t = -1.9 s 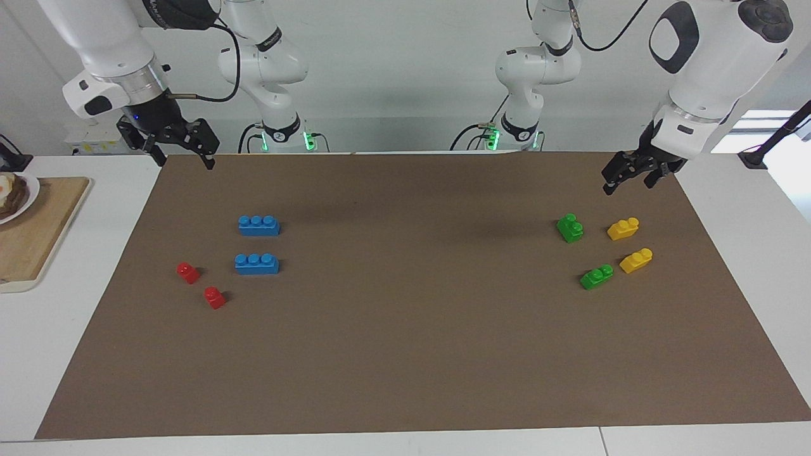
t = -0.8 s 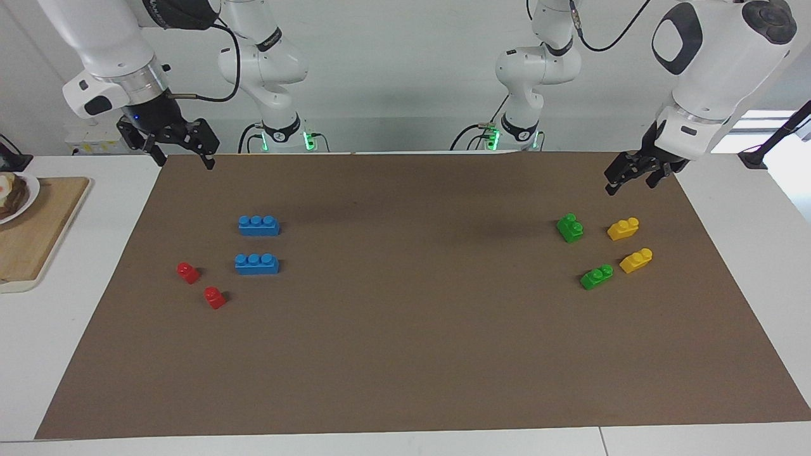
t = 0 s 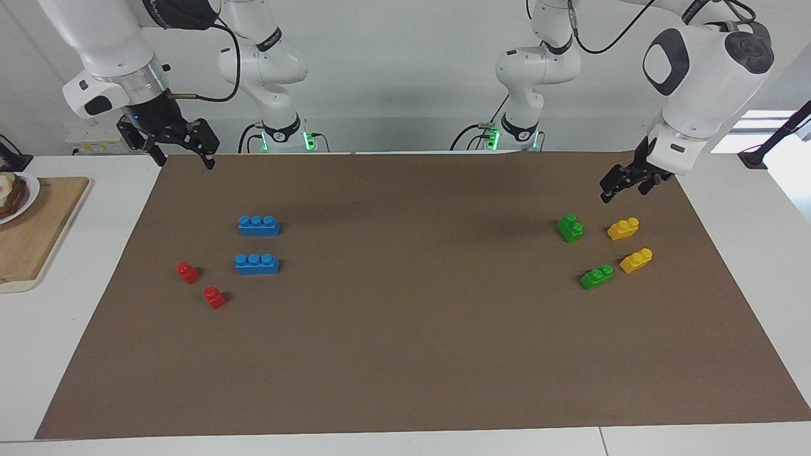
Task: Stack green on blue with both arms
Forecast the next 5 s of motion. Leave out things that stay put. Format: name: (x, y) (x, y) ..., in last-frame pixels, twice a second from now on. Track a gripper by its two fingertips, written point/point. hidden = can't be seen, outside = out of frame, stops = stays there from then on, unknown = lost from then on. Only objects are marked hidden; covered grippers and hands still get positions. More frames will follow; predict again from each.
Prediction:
robot's left gripper: (607, 199)/(642, 191) (588, 209)/(620, 201) (578, 214)/(608, 207) (569, 220)/(598, 212) (567, 221)/(596, 213) (565, 222)/(594, 214) (562, 222)/(590, 214) (559, 226)/(586, 218) (559, 227)/(582, 220) (564, 227)/(574, 224) (575, 227)/(584, 223)
robot's right gripper: (164, 163)/(209, 166) (161, 167)/(207, 170) (168, 186)/(206, 197) (209, 196)/(215, 226) (219, 227)/(215, 258) (236, 242)/(230, 272) (243, 240)/(239, 270) (245, 245)/(240, 275) (247, 253)/(244, 279) (248, 264)/(247, 275) (251, 267)/(248, 278)

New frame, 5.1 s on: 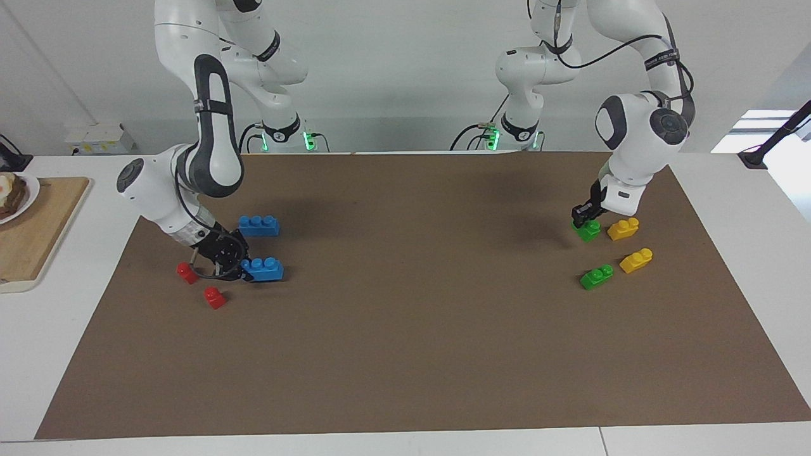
blue three-stud brick: (262, 270) (330, 264) (385, 247) (409, 250) (422, 254) stops
green two-stud brick: (587, 228) (585, 230) (585, 227) (566, 226) (527, 226) (494, 228) (460, 237) (438, 242) (431, 247) stops
robot's left gripper: (578, 226)/(587, 222) (577, 229)/(586, 223) (579, 228)/(585, 220) (565, 229)/(568, 219) (521, 231)/(519, 220) (490, 234)/(487, 224) (456, 245)/(453, 234) (433, 250)/(430, 240) (427, 255)/(424, 244) stops
robot's right gripper: (254, 269)/(251, 280) (320, 265)/(320, 275) (377, 244)/(376, 255) (398, 252)/(398, 262) (413, 253)/(413, 263) stops

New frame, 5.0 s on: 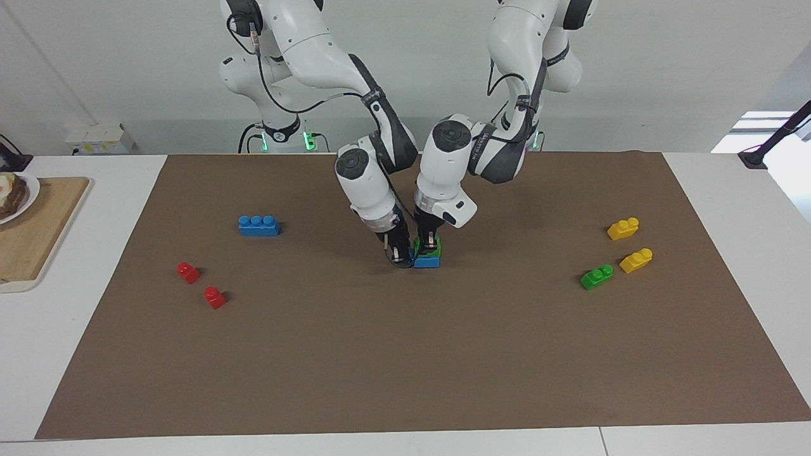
robot's left gripper: (422, 254)/(421, 244) (422, 255)/(421, 245) (423, 257)/(422, 244) (454, 265)/(447, 236) (511, 248)/(508, 216) (554, 239)/(557, 209) (595, 227)/(608, 202) (609, 224)/(626, 202) (596, 198)/(623, 183) (597, 190)/(632, 183) (600, 194)/(637, 189)
robot's right gripper: (411, 257)/(410, 267) (411, 257)/(411, 267) (410, 257)/(410, 267) (402, 256)/(401, 276) (402, 256)/(400, 279) (372, 245)/(373, 272) (285, 246)/(303, 265) (204, 209)/(242, 219) (183, 162)/(226, 167) (178, 158)/(221, 162) (170, 158)/(213, 164)

